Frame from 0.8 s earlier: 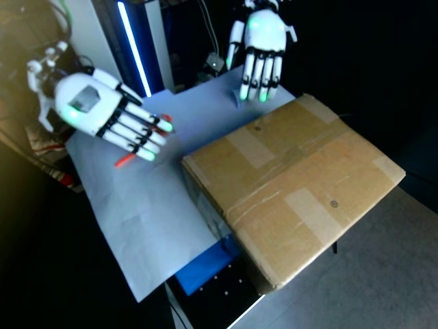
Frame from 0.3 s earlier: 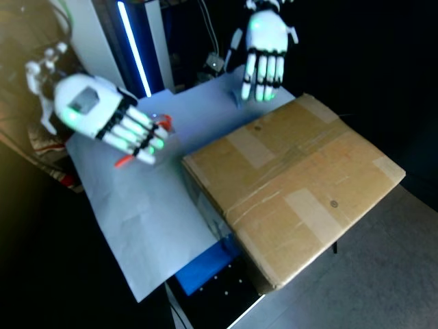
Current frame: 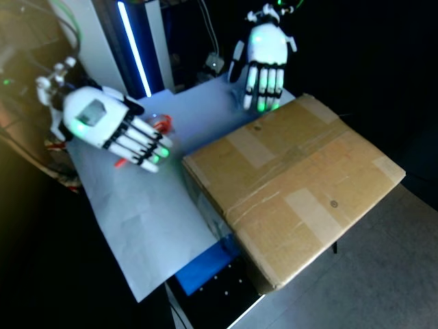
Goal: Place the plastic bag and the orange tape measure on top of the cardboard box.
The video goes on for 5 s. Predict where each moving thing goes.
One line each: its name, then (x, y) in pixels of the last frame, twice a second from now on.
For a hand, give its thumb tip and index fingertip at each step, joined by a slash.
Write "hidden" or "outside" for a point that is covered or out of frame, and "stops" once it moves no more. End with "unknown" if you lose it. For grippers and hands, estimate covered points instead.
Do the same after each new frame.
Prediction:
orange tape measure: (159, 126) (159, 126) (161, 126) (161, 125) (163, 119) (168, 95) (178, 75) (205, 78) (232, 111) (258, 144) (271, 150)
small white plastic bag: (244, 97) (244, 97) (245, 99) (252, 98) (259, 95) (271, 76) (288, 58) (297, 69) (300, 94) (302, 119) (305, 129)
left robot hand: (142, 112)/(170, 144) (152, 119)/(182, 149) (155, 124)/(174, 147) (153, 122)/(172, 141) (153, 116)/(171, 132) (159, 92)/(178, 111) (168, 72)/(189, 94) (194, 75)/(217, 98) (224, 108)/(249, 135) (254, 142)/(281, 171) (271, 148)/(302, 178)
right robot hand: (231, 82)/(246, 108) (229, 87)/(246, 115) (231, 88)/(245, 116) (241, 92)/(250, 112) (250, 90)/(256, 105) (260, 70)/(266, 86) (276, 55)/(278, 68) (286, 67)/(289, 80) (288, 91)/(293, 109) (291, 116)/(296, 137) (291, 126)/(306, 153)

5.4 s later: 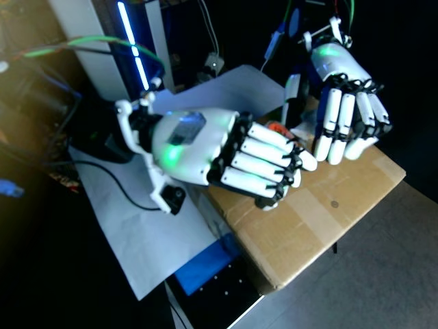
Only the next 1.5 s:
orange tape measure: (273, 139) hidden hidden (233, 138)
left robot hand: (279, 138)/(313, 167) (266, 123)/(301, 154) outside outside
right robot hand: (289, 126)/(319, 159) (285, 126)/(337, 134) (318, 64)/(358, 78) (344, 14)/(374, 33)

